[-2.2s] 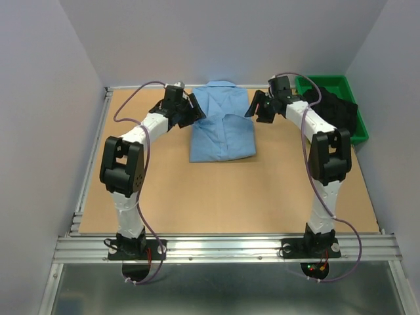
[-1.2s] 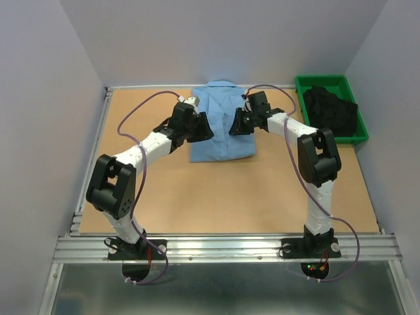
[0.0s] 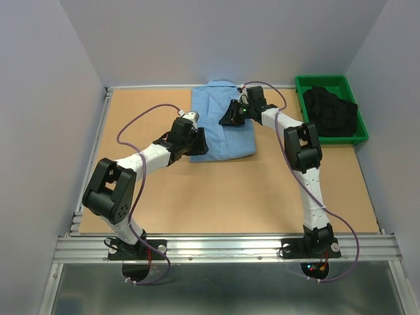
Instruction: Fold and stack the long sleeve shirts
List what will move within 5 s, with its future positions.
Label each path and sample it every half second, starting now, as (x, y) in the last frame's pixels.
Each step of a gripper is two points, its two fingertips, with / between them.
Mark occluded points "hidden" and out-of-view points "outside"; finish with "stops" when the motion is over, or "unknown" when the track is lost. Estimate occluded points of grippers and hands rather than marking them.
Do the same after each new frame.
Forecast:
robot's left gripper: (198, 149)/(208, 149) (196, 151)/(206, 151) (195, 153)/(205, 152) (194, 155)/(204, 155) (192, 156)/(202, 156) (198, 146)/(202, 145) (200, 154)/(200, 154) (199, 156)/(199, 156) (199, 157)/(199, 157) (197, 144)/(198, 143) (205, 131)/(205, 130)
robot's right gripper: (218, 124)/(221, 125) (216, 123)/(222, 128) (216, 129)/(222, 134) (210, 120)/(215, 124) (214, 116)/(221, 117) (225, 115)/(230, 116) (230, 152)/(231, 153) (236, 148)/(237, 149) (240, 153)/(241, 154) (243, 129)/(245, 132) (231, 117)/(234, 121)

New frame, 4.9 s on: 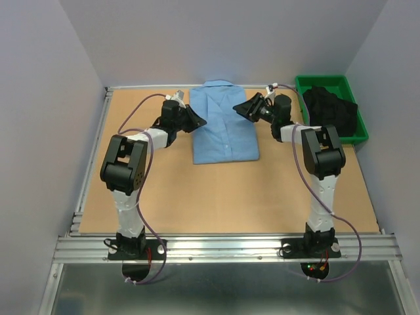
robot's left gripper: (205, 123)/(206, 122) (201, 131)/(201, 131) (196, 127)/(199, 125) (196, 143)/(199, 141) (197, 148)/(200, 147) (196, 149)/(200, 147) (196, 149)/(199, 148) (196, 149)/(199, 148) (196, 149)/(199, 148) (191, 144)/(201, 140) (202, 147)/(212, 142)
robot's right gripper: (233, 109)/(236, 112) (235, 120)/(238, 124) (229, 111)/(232, 114) (219, 118)/(222, 120) (221, 121)/(224, 123) (218, 123)/(218, 123) (219, 120)/(219, 120) (223, 122)/(223, 122) (226, 124)/(228, 124) (223, 111)/(232, 114) (213, 129)/(219, 134)

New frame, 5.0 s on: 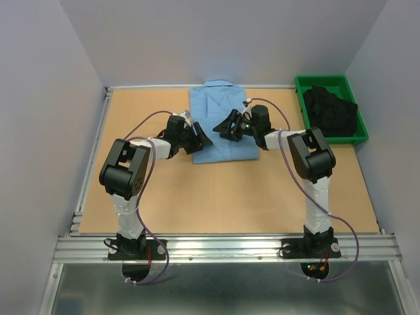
light blue long sleeve shirt: (222, 123) (224, 123) (224, 123) (225, 123) (224, 124) (216, 130) (208, 139) (200, 148) (197, 152) stops
robot's left gripper: (202, 147)/(212, 142) (199, 149)/(209, 144) (206, 156)/(215, 152) (196, 146)/(207, 144) (203, 119)/(211, 119) (194, 133)/(201, 132) (181, 160)/(194, 155) (164, 140)/(180, 136) (166, 152)/(180, 146) (161, 150)/(180, 145) (173, 147)/(193, 149)
robot's right gripper: (213, 130)/(219, 135) (225, 132)/(231, 137) (238, 146)/(244, 152) (251, 143)/(257, 148) (241, 140)/(247, 142) (242, 143)/(248, 145) (243, 149)/(250, 151) (236, 153)/(242, 157) (239, 148)/(242, 149) (241, 128)/(252, 132) (254, 135)/(269, 143)

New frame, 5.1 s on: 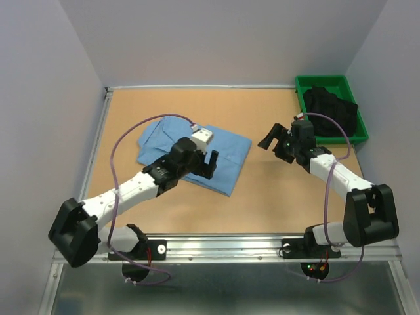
light blue long sleeve shirt: (196, 153) (196, 153) (196, 153) (196, 152) (195, 151) (197, 154) (199, 157) (217, 159) (232, 154) (234, 153) (236, 152)
robot's left gripper: (197, 156)/(215, 165) (230, 187)/(240, 202) (224, 186)/(232, 199) (227, 191)/(228, 192) (231, 182)/(231, 182) (236, 184)/(236, 184) (242, 179)/(250, 187) (204, 144)/(222, 151) (171, 161)/(186, 155) (181, 167)/(190, 162) (190, 165)/(194, 163)
robot's right gripper: (258, 144)/(273, 153) (268, 139)/(284, 149) (268, 140)/(284, 149) (266, 143)/(281, 152) (252, 155)/(262, 167) (232, 151)/(239, 163) (233, 161)/(233, 161) (245, 152)/(245, 152) (260, 137)/(260, 137) (264, 126)/(264, 126) (264, 125)/(264, 125)

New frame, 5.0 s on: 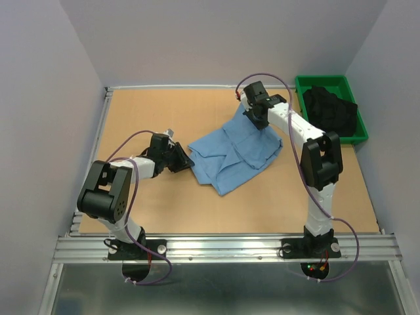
light blue long sleeve shirt: (236, 152) (232, 157) (226, 158) (223, 160) stops
robot's left gripper: (190, 165)/(194, 163) (193, 165)/(193, 165) (194, 163)/(194, 163) (194, 163)/(194, 163) (195, 162)/(195, 162) (190, 161)/(192, 159) (180, 147)/(191, 139) (204, 145)/(207, 143) (200, 149)/(204, 147) (219, 155)/(226, 157) (219, 180)/(223, 181)
robot's right gripper: (264, 125)/(264, 125) (254, 127)/(254, 127) (238, 142)/(238, 141) (223, 162)/(226, 158) (214, 163)/(219, 159) (201, 166)/(217, 158) (213, 158)/(219, 156) (219, 190)/(220, 190) (218, 189)/(222, 188) (225, 151)/(229, 151) (235, 174)/(238, 175)

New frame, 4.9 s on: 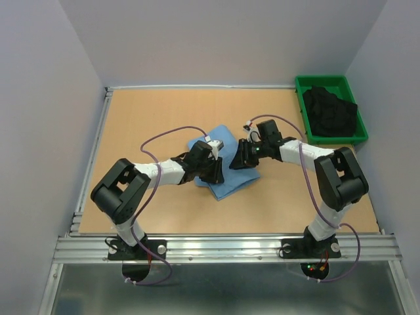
robot's left gripper: (219, 180)/(224, 181) (219, 181)/(223, 182) (217, 182)/(222, 183) (207, 171)/(212, 172) (205, 157)/(210, 156) (200, 164)/(204, 162) (201, 136)/(206, 134) (198, 146)/(202, 144) (195, 146)/(200, 144) (197, 144)/(208, 140) (197, 165)/(207, 160)
robot's right gripper: (229, 167)/(233, 168) (245, 168)/(248, 170) (234, 181)/(236, 182) (234, 159)/(236, 159) (219, 147)/(220, 148) (231, 151)/(233, 153) (218, 126)/(219, 127) (217, 136)/(218, 138) (227, 129)/(229, 131) (223, 165)/(226, 166) (223, 194)/(225, 194)

